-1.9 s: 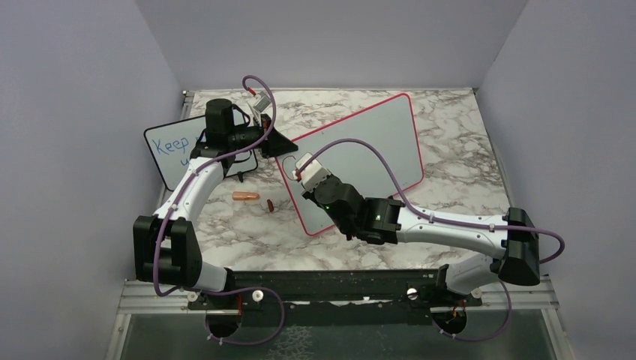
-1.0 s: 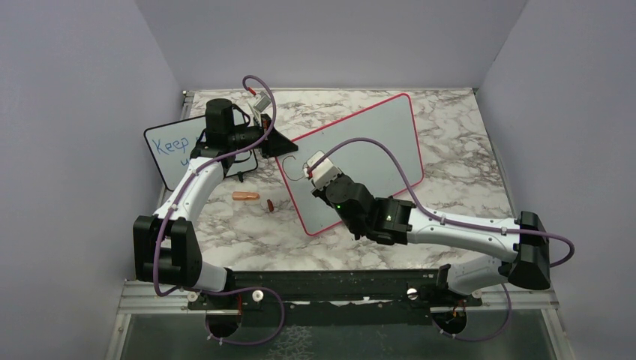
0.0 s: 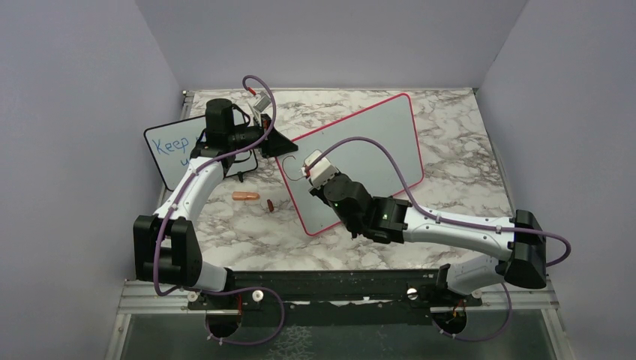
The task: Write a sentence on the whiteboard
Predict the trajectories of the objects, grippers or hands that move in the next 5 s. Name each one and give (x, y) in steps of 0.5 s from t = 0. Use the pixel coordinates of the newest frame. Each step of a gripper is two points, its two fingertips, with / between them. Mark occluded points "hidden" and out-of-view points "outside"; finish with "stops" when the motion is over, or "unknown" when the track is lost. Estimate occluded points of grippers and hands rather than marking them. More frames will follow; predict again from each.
robot's right gripper: (323, 174)/(326, 172) (324, 174)/(326, 172) (327, 179)/(329, 177) (329, 181)/(331, 179) (331, 182)/(334, 180) (334, 177)/(336, 176) (333, 173)/(336, 171) (333, 170)/(336, 168) (333, 170)/(336, 168) (335, 174)/(338, 172) (336, 176)/(339, 174)

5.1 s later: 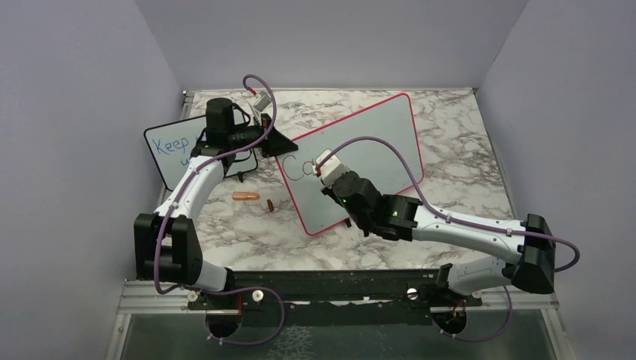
white marker pen: (327, 180) (328, 180) (333, 178) (336, 174) (333, 172) (332, 171) (333, 173) (335, 176) (336, 177) (336, 176) (337, 172)

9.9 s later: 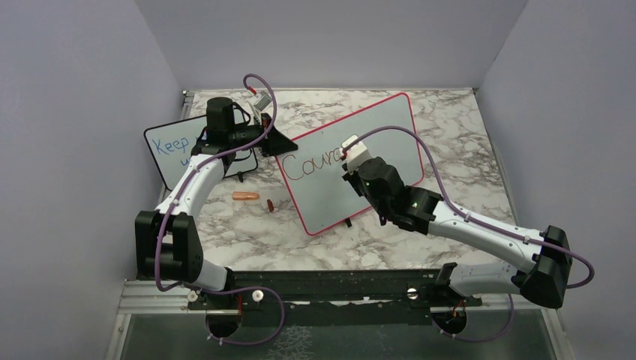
white marker pen: (348, 168) (349, 164) (349, 165) (351, 168) (352, 168) (359, 165) stops

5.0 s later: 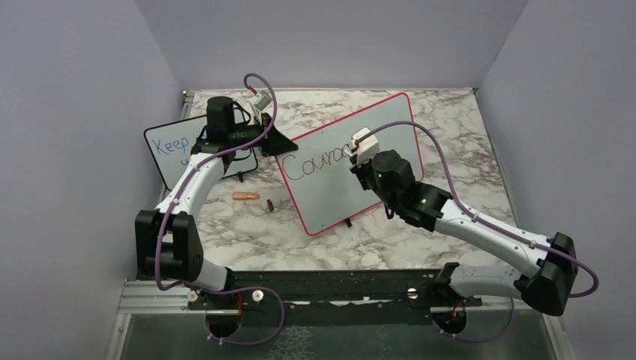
white marker pen: (358, 162) (360, 163) (362, 164) (363, 161) (363, 159) (363, 161) (364, 164) (364, 168) (363, 171) (366, 167) (371, 158)
robot's right gripper: (355, 162)/(358, 160) (358, 165)/(360, 164) (362, 166)/(364, 164) (363, 161)/(366, 159) (362, 157)/(364, 155) (363, 160)/(365, 158) (365, 167)/(367, 165) (364, 173)/(366, 171) (360, 176)/(363, 174) (363, 165)/(365, 164) (367, 158)/(370, 156)

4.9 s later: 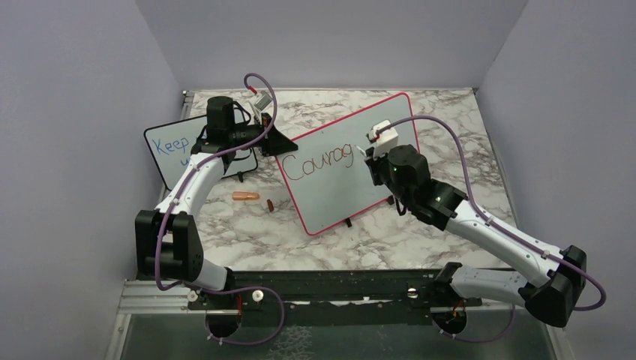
white marker pen: (372, 158) (370, 158) (371, 157) (372, 155) (372, 153) (370, 153) (370, 159) (373, 160) (377, 159) (384, 157) (387, 154)
robot's right gripper: (368, 158)/(370, 157) (367, 158)/(369, 157) (369, 157)/(372, 156) (371, 155)/(373, 153) (368, 153)/(371, 151) (364, 154)/(366, 153) (365, 159)/(367, 158) (369, 163)/(372, 162) (373, 161)/(375, 160) (380, 158)/(382, 157) (384, 151)/(387, 149)

